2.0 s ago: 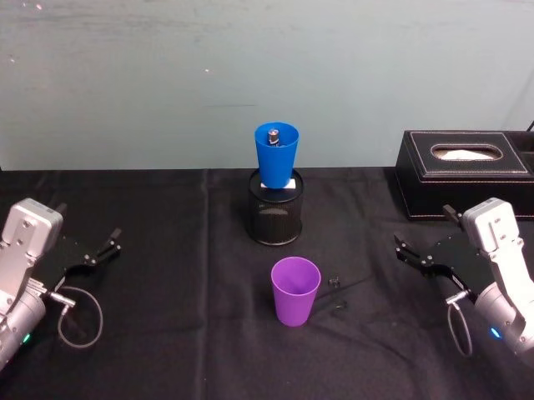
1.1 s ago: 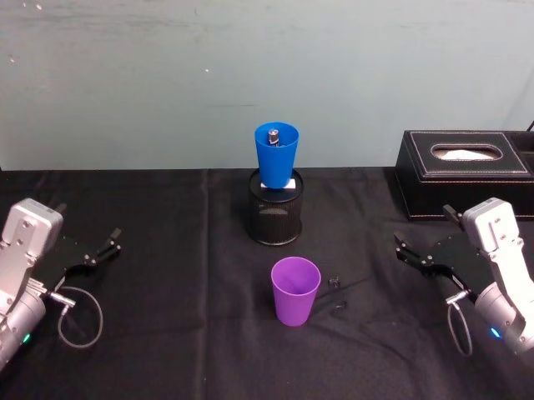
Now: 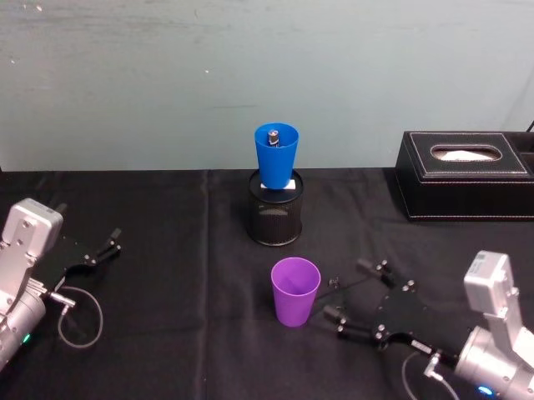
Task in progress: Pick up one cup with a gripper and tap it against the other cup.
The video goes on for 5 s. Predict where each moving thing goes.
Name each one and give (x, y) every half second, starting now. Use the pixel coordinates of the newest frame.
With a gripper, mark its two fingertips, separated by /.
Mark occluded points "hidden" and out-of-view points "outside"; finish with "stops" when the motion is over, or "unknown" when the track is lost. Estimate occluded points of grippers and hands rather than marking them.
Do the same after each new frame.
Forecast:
purple plastic cup: (295, 290) (295, 290) (295, 290) (295, 290) (295, 290) (295, 290) (296, 285) (296, 267) (297, 217) (298, 203) (298, 203)
robot's right gripper: (327, 311)/(358, 266) (304, 314)/(333, 272) (289, 300)/(318, 263) (279, 300)/(307, 262) (271, 295)/(300, 257) (270, 292)/(299, 254) (272, 288)/(295, 259) (272, 269)/(295, 240) (272, 211)/(296, 180) (272, 201)/(297, 171) (272, 201)/(297, 171)

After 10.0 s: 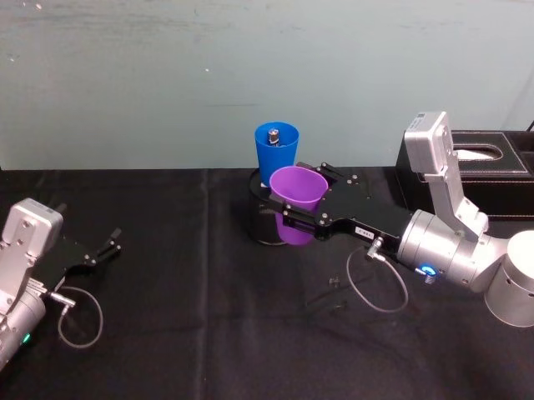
purple plastic cup: (298, 203) (298, 203) (298, 203) (298, 203) (298, 203) (302, 193) (300, 182) (294, 170) (283, 165) (285, 161) (284, 152)
robot's right gripper: (272, 201)/(297, 171) (272, 201)/(297, 171) (272, 201)/(297, 171) (272, 201)/(297, 171) (273, 201)/(297, 171) (282, 184)/(310, 162) (273, 177)/(302, 157) (271, 161)/(301, 142) (259, 156)/(289, 137) (261, 152)/(291, 133) (260, 142)/(289, 124)

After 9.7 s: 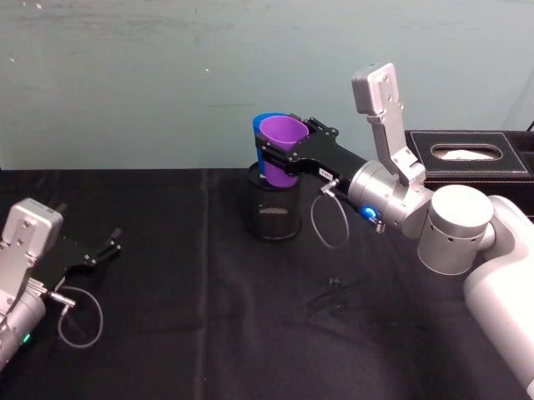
purple plastic cup: (283, 149) (283, 149) (282, 163) (281, 186) (280, 208) (287, 243) (293, 271) (295, 275) (294, 278) stops
robot's right gripper: (259, 140)/(288, 122) (259, 140)/(288, 122) (259, 140)/(288, 122) (254, 153)/(284, 133) (255, 199)/(285, 178) (265, 242)/(295, 219) (269, 266)/(299, 243) (270, 271)/(300, 247) (270, 273)/(300, 250) (266, 277)/(305, 246) (279, 228)/(325, 200)

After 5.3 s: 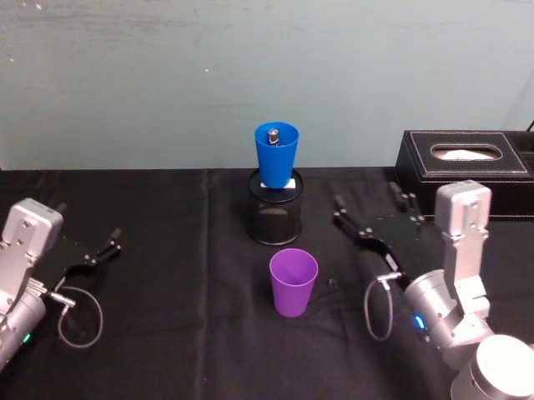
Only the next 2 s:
robot's right gripper: (337, 202)/(388, 188) (368, 214)/(419, 208) stops

